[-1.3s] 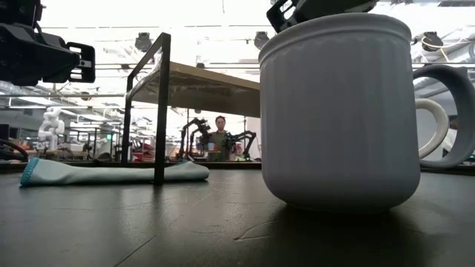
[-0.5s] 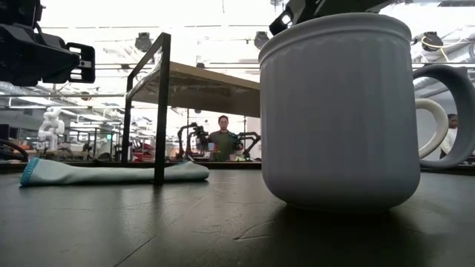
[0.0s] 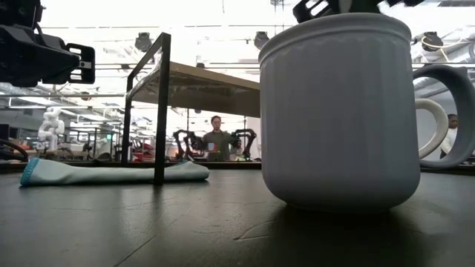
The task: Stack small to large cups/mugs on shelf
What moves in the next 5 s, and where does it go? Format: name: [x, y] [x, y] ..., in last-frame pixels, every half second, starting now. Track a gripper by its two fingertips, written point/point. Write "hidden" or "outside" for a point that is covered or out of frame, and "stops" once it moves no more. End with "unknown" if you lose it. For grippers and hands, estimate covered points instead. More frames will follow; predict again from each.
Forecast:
gray ribbed mug: [350, 113] [350, 113] [350, 113] [350, 113] [349, 91] [348, 70] [356, 30] [380, 10] [412, 7] [420, 7] [426, 4]
right gripper: [302, 22]/[338, 36] [301, 26]/[332, 36] [300, 29]/[325, 36] [298, 33]/[319, 36] outside outside outside outside outside outside outside

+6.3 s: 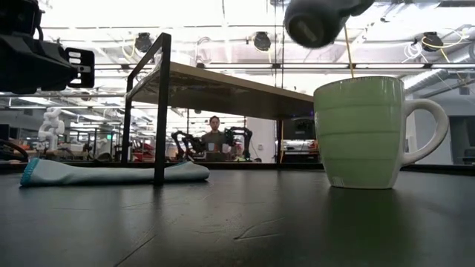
gray ribbed mug: [321, 9] [299, 19] [283, 32] [265, 53] [263, 58] [261, 63] stops
left gripper: [93, 70]/[80, 67] [93, 73]/[80, 70] [92, 75]/[79, 73] [92, 77]/[79, 75] [92, 77]/[79, 75] [92, 77]/[79, 75] [92, 78]/[79, 75] [92, 80]/[79, 77] [92, 80]/[79, 78] [92, 81]/[79, 78] [91, 71]/[79, 69]
right gripper: outside outside [283, 10]/[291, 15] [264, 30]/[271, 35] [262, 36]/[269, 42] [260, 42]/[267, 47] [257, 44]/[265, 49] [256, 42]/[268, 46] [251, 28]/[272, 33] outside outside

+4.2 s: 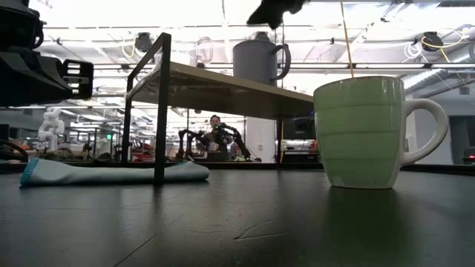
left gripper: [92, 81]/[79, 78] [92, 81]/[79, 78] [91, 65]/[78, 63] [85, 52]/[73, 53] stops
right gripper: [249, 23]/[274, 28] outside outside [350, 15]/[359, 10] [366, 19]/[373, 21] [375, 26]/[381, 27] [383, 33]/[389, 33] [391, 40]/[397, 38] [396, 43]/[401, 41] [401, 46]/[406, 45] [400, 48]/[405, 47]

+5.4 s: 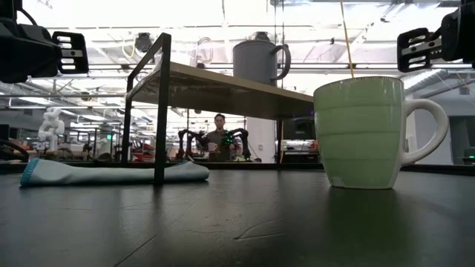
right gripper: [399, 53]/[404, 52] [387, 33]/[392, 31] [366, 36]/[376, 40] [345, 39]/[361, 49] [333, 52]/[350, 67] [333, 72]/[350, 88] [332, 78]/[352, 91] [330, 78]/[349, 91] [332, 81]/[351, 94] [338, 91]/[356, 103] [336, 89]/[349, 97]

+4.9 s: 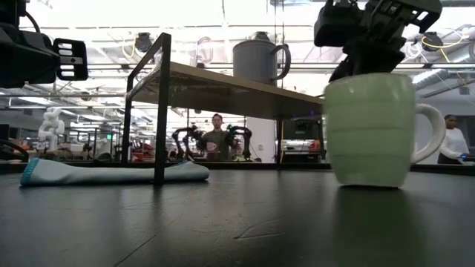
green mug with white handle: [376, 129] [372, 116] [360, 64] [393, 57] [420, 68] [427, 81] [396, 43] [351, 9] [323, 5] [303, 11] [294, 36]
right gripper: [337, 91]/[350, 99] [332, 80]/[346, 86] [349, 26]/[364, 31] outside [413, 30]/[430, 39] [418, 35]/[436, 44] [416, 11]/[432, 21] [364, 1]/[374, 7] [335, 0]/[344, 2] [314, 0]/[322, 2] [304, 19]/[311, 22]

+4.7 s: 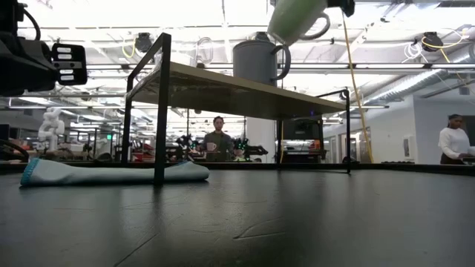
green mug with white handle: [298, 17] [292, 48] [295, 61] [298, 74] [305, 77] [305, 77] [304, 77] [301, 77] stops
left gripper: [85, 65]/[73, 65] [85, 67]/[73, 67] [85, 67]/[73, 66] [85, 66]/[73, 65] [85, 66]/[73, 66] [85, 68]/[73, 67] [85, 69]/[73, 68] [85, 69]/[73, 69] [85, 68]/[73, 68] [85, 64]/[73, 63] [83, 52]/[70, 52]
right gripper: [308, 0]/[315, 4] [301, 31]/[309, 34] [303, 44]/[310, 47] [305, 57]/[312, 60] [309, 60]/[316, 63] [309, 60]/[316, 63] [307, 60]/[316, 63] [302, 58]/[312, 61] [298, 56]/[309, 58] outside outside

